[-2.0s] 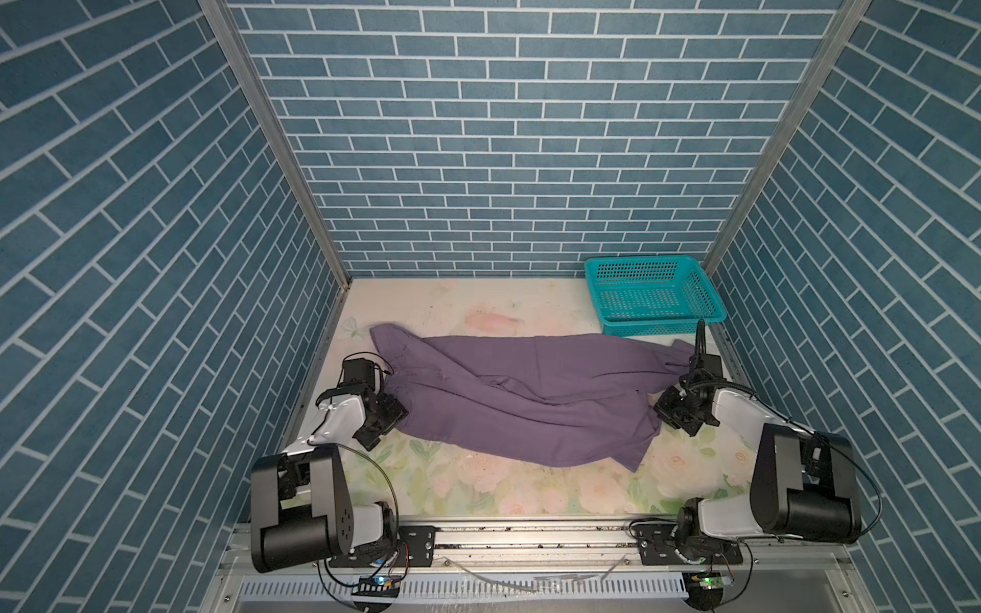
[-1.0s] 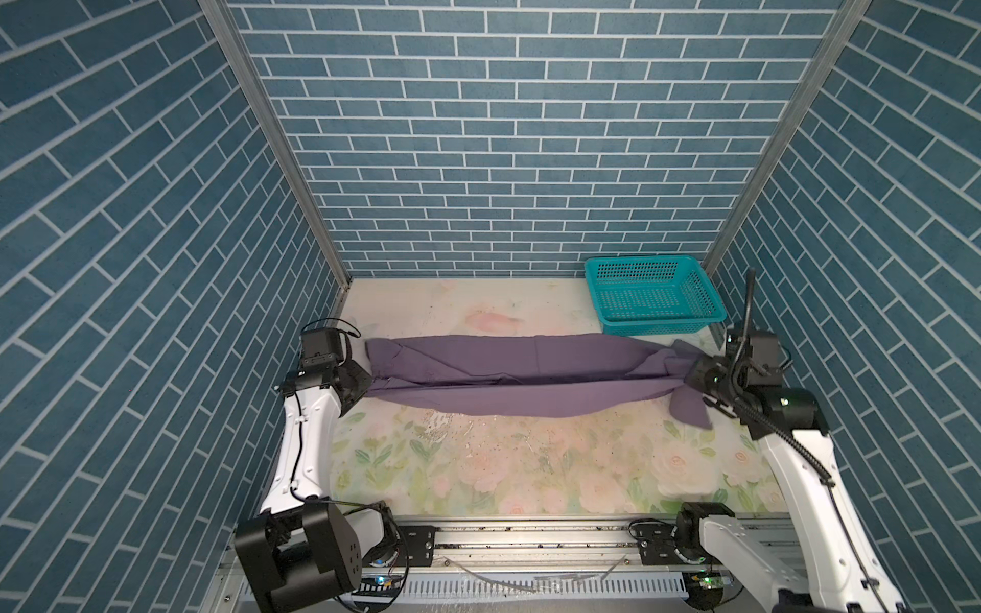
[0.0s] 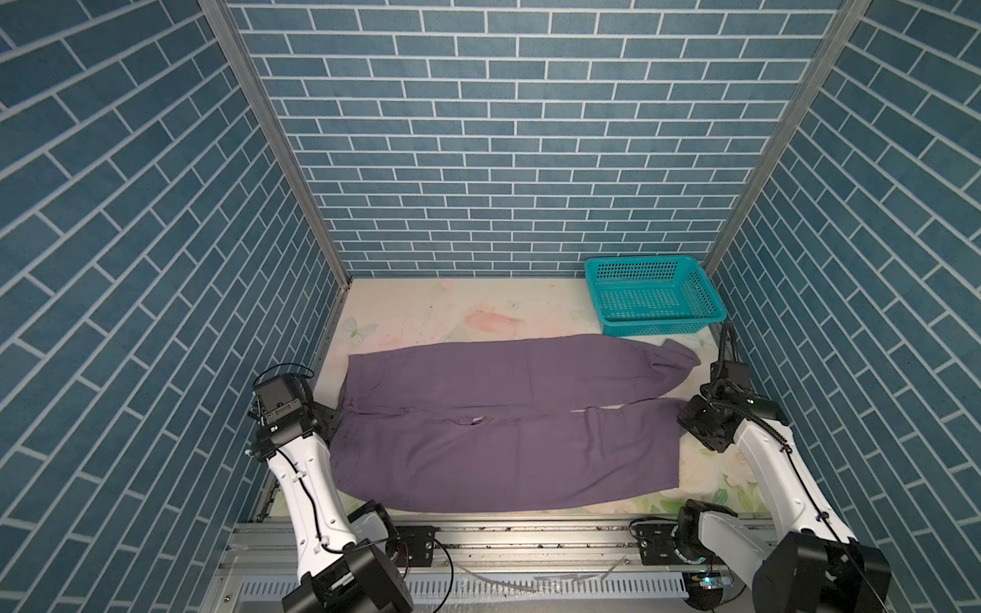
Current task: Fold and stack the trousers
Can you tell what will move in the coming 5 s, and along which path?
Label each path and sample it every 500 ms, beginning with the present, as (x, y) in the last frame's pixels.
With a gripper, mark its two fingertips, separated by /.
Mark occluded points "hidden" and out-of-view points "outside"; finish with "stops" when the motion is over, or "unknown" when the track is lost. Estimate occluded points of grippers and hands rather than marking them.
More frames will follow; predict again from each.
purple trousers: (510, 425) (510, 425) (510, 422) (509, 418) (509, 415) (508, 415) (496, 412) stops
robot's left gripper: (316, 442)/(328, 422) (361, 423)/(367, 409) (365, 426)/(372, 413) (361, 429)/(368, 414) (364, 444)/(373, 426) (366, 450)/(375, 431) (365, 449)/(375, 430) (363, 447)/(373, 428) (364, 446)/(372, 431) (366, 445)/(369, 438) (361, 442)/(361, 442)
robot's right gripper: (682, 420)/(697, 433) (685, 422)/(690, 428) (691, 414)/(692, 414) (717, 366)/(728, 375) (707, 413)/(708, 413) (682, 413)/(689, 420) (677, 378)/(677, 378) (636, 368)/(651, 372) (663, 393)/(675, 399) (656, 395)/(656, 395) (691, 399)/(692, 399)

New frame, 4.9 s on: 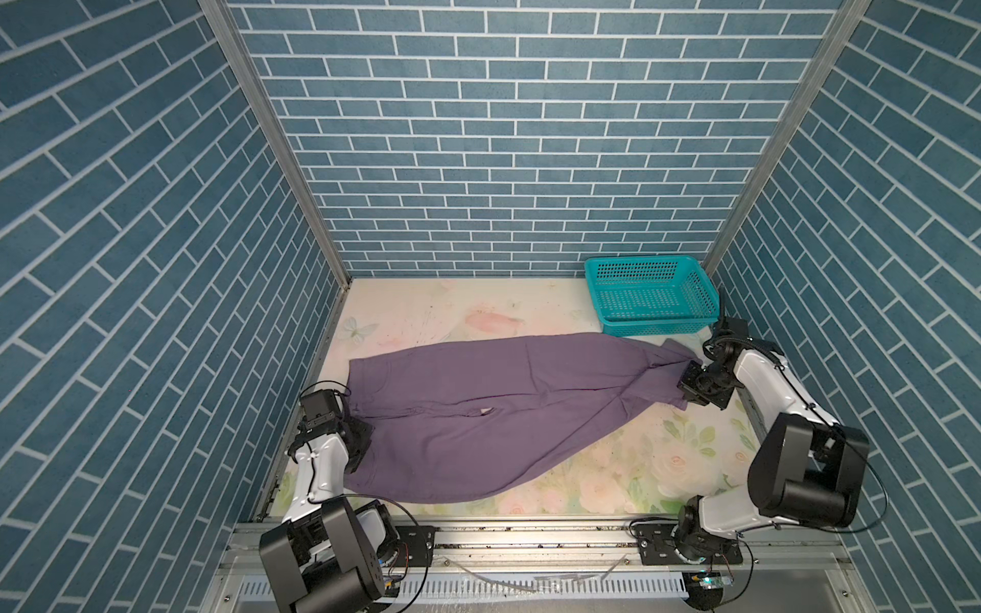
purple trousers: (491, 411) (506, 413) (513, 415) (514, 415) (521, 409) (515, 403) (515, 403) (509, 400) (500, 394) stops
robot's left gripper: (363, 444)/(363, 444) (338, 423)/(338, 423) (369, 423)/(381, 407) (390, 429)/(399, 420) (384, 402)/(393, 394) (362, 397)/(369, 387) (369, 400)/(378, 387) (379, 412)/(390, 399) (405, 414)/(418, 404) (454, 407)/(471, 400) (456, 414)/(472, 406)
robot's right gripper: (685, 398)/(686, 398) (731, 446)/(733, 448) (718, 417)/(726, 428) (670, 421)/(670, 421) (658, 435)/(658, 435) (655, 425)/(655, 426) (649, 441)/(649, 441) (641, 417)/(641, 417) (637, 391)/(637, 391) (640, 420)/(656, 427) (640, 432)/(645, 434)

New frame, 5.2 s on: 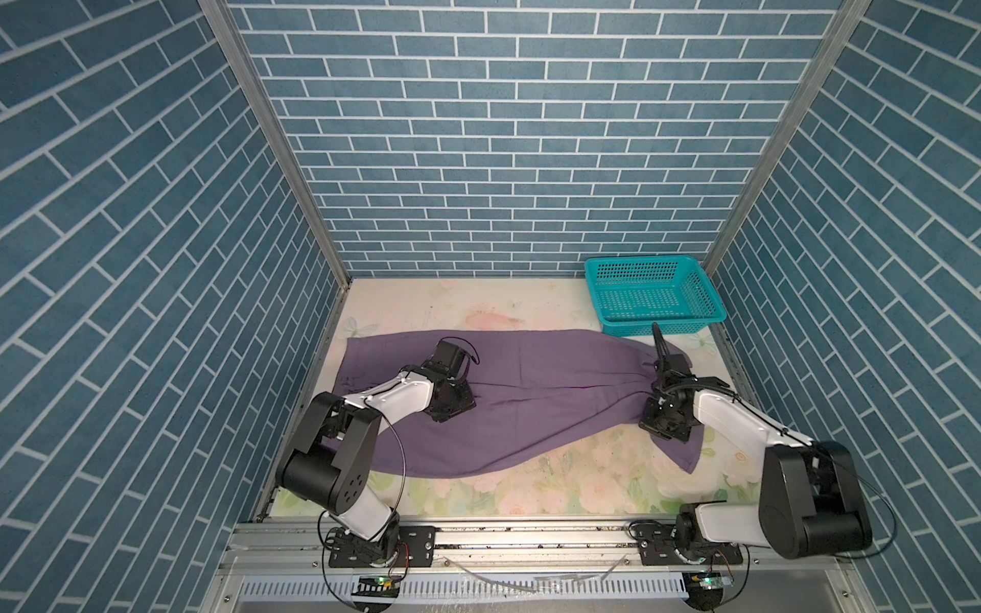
purple trousers: (500, 395) (511, 395) (519, 400) (521, 411) (521, 411) (521, 411) (521, 411) (520, 412) (516, 414) stops
robot's left gripper: (457, 412)/(473, 404) (458, 406)/(474, 398) (400, 432)/(421, 416) (372, 449)/(390, 433) (424, 395)/(443, 383) (457, 392)/(476, 383) (447, 393)/(464, 383) (420, 402)/(436, 391) (403, 418)/(418, 407) stops
robot's right gripper: (652, 432)/(652, 432) (681, 442)/(695, 457) (686, 393)/(703, 406) (641, 405)/(641, 405) (654, 424)/(654, 424) (656, 366)/(656, 366) (668, 385)/(668, 385) (685, 402)/(685, 402) (665, 380)/(665, 380) (665, 371)/(666, 373) (662, 370)/(669, 377)

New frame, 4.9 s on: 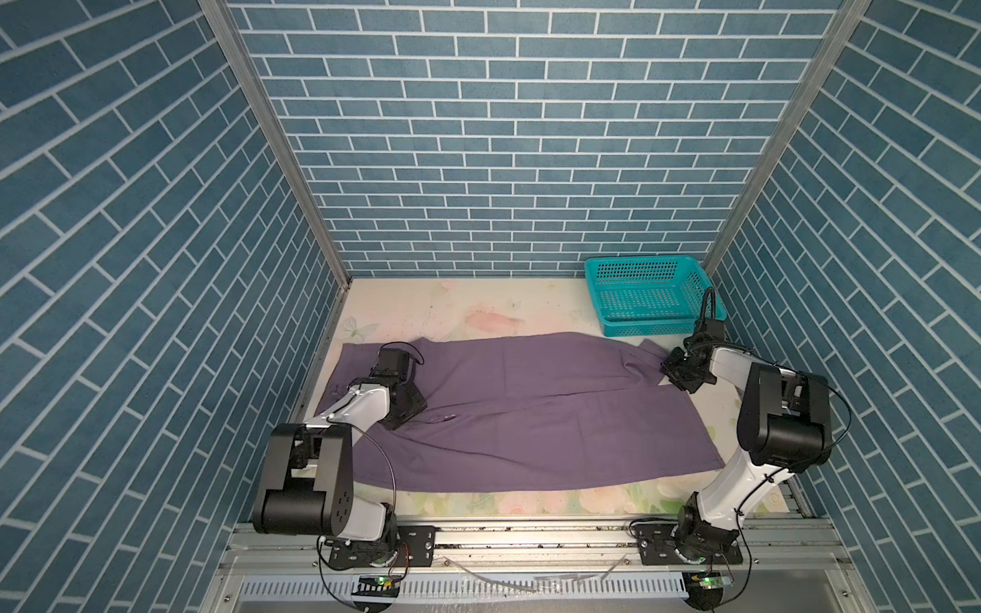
robot's right gripper: (661, 370)/(669, 378) (670, 376)/(670, 376) (691, 408)/(694, 412) (664, 377)/(672, 385) (657, 366)/(665, 372) (676, 385)/(676, 385) (687, 393)/(696, 405) (688, 389)/(697, 400) (685, 379)/(696, 394) (688, 362)/(697, 375) (688, 368)/(696, 378)

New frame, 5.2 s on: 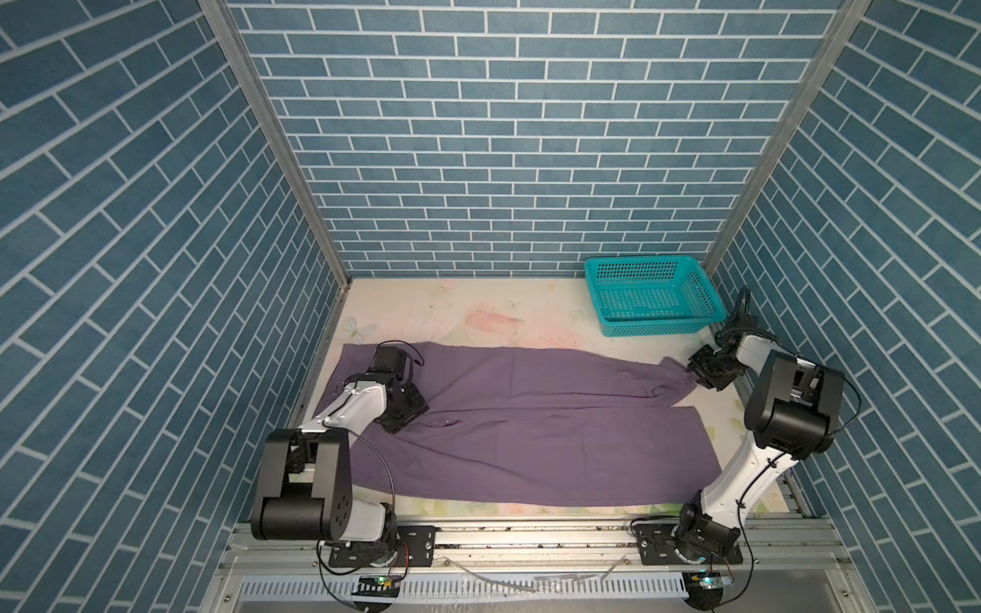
robot's left gripper: (407, 422)/(424, 409) (407, 422)/(423, 409) (407, 421)/(424, 409) (405, 401)/(422, 388) (438, 378)/(455, 369) (451, 370)/(466, 362) (426, 354)/(438, 344) (427, 348)/(441, 339) (513, 350)/(530, 348) (529, 371)/(546, 370) (529, 374)/(546, 373)
robot's right gripper: (688, 370)/(695, 379) (704, 368)/(704, 368) (719, 353)/(721, 356) (717, 350)/(718, 351) (674, 389)/(674, 389) (670, 387)/(670, 387) (675, 391)/(675, 391) (694, 390)/(694, 390) (651, 367)/(651, 367) (625, 365)/(625, 365) (624, 366)/(624, 366)

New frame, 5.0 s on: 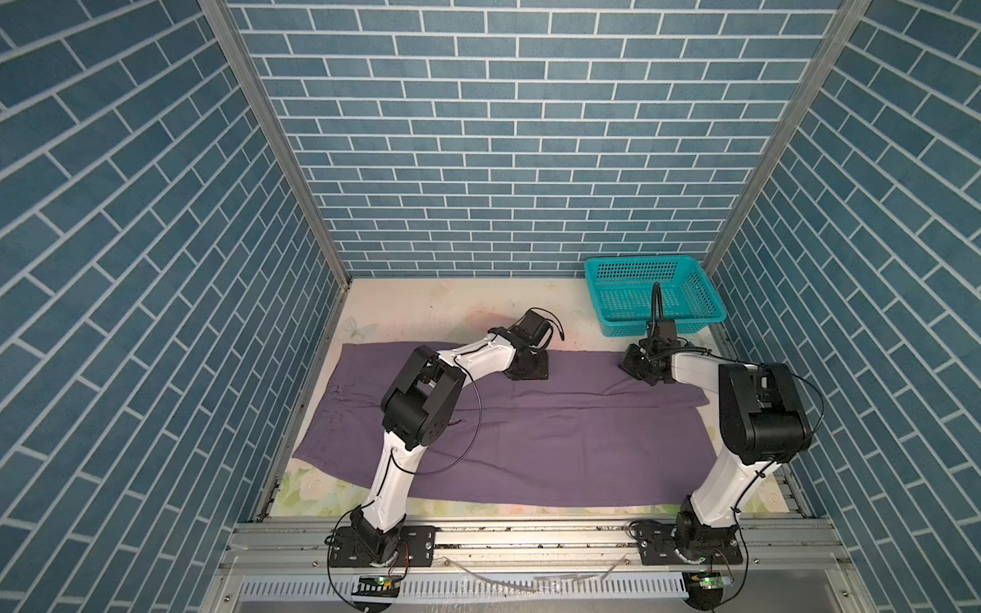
robot's left gripper: (529, 374)/(546, 373) (536, 360)/(553, 360) (535, 350)/(551, 350) (506, 337)/(522, 336) (525, 345)/(542, 344) (456, 347)/(477, 339) (403, 380)/(427, 366) (386, 369)/(405, 357) (397, 376)/(416, 363) (401, 379)/(420, 364) (385, 389)/(406, 369)
robot's right gripper: (624, 366)/(624, 366) (620, 351)/(620, 351) (640, 344)/(640, 344) (679, 402)/(681, 404) (670, 383)/(670, 383) (670, 379)/(670, 379) (696, 386)/(696, 386) (714, 422)/(721, 432) (714, 457)/(739, 500) (720, 478)/(732, 509) (724, 483)/(724, 483)

